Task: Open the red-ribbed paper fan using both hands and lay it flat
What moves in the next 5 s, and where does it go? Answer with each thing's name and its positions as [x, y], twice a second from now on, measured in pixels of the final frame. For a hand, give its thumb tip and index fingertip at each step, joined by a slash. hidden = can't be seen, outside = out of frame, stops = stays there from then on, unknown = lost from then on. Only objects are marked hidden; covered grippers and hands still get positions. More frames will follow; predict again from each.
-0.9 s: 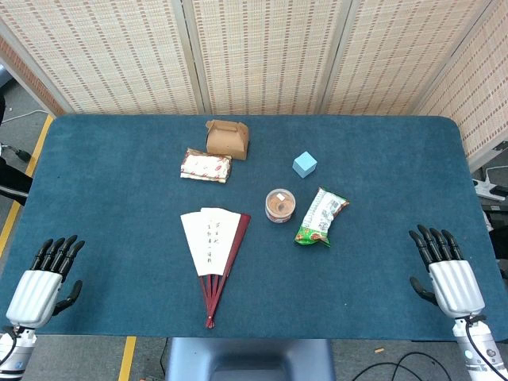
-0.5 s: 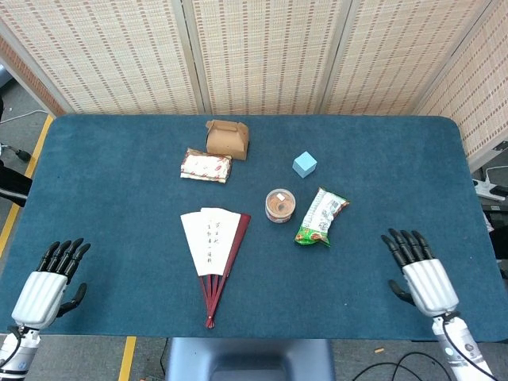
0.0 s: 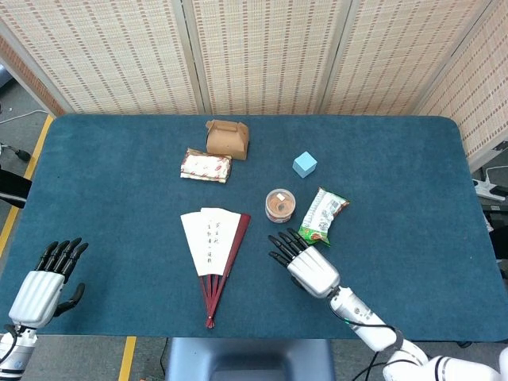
red-ribbed paper fan: [214, 248] [214, 248] [214, 248] [212, 247] [216, 239] [207, 230] [189, 229] [175, 233] [168, 236] [168, 232] [195, 213]
left robot hand: [83, 284]/[87, 244] [79, 281]/[82, 241] [76, 279]/[79, 239] [74, 280]/[76, 240] [76, 280]/[79, 240] [100, 282]/[106, 263] [152, 271]/[155, 237] [165, 246]/[164, 218] [172, 246]/[167, 229] [168, 244]/[164, 227] [148, 237]/[148, 224]
right robot hand: [292, 278]/[269, 253] [239, 249]/[232, 230] [219, 249]/[211, 229] [216, 247]/[209, 228] [213, 238]/[206, 219] [207, 232]/[201, 219] [192, 233]/[187, 221] [181, 235]/[176, 222] [179, 234]/[175, 223] [180, 230]/[177, 219] [209, 220]/[203, 209]

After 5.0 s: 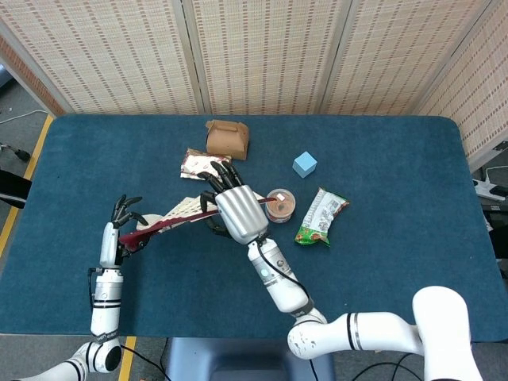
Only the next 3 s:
red-ribbed paper fan: [195, 213] [206, 210] [207, 211] [210, 223] [232, 235] [256, 246] [264, 252]
left robot hand: [148, 237]/[148, 224] [136, 229]/[135, 219] [125, 227]/[124, 218] [121, 237]/[124, 226] [122, 254]/[115, 218] [108, 255]/[98, 218] [109, 260]/[98, 221]
right robot hand: [209, 220]/[203, 209] [238, 220]/[233, 209] [256, 229]/[251, 218] [268, 248]/[260, 235] [286, 262]/[269, 242] [306, 270]/[287, 240] [337, 277]/[323, 256]

